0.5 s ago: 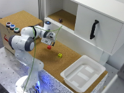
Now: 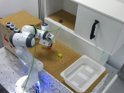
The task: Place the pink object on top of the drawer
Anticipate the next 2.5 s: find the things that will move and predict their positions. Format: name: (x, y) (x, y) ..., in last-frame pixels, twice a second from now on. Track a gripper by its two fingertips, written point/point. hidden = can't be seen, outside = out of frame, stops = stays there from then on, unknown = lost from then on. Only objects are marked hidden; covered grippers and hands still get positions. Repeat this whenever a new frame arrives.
pink-red die: (49, 47) (49, 47) (50, 47) (50, 46) (44, 34) (35, 25)
gripper: (51, 45)/(45, 43) (53, 46)/(47, 44) (52, 46)/(48, 45) (51, 45)/(49, 44) (46, 33)/(43, 33) (36, 24)/(34, 24)

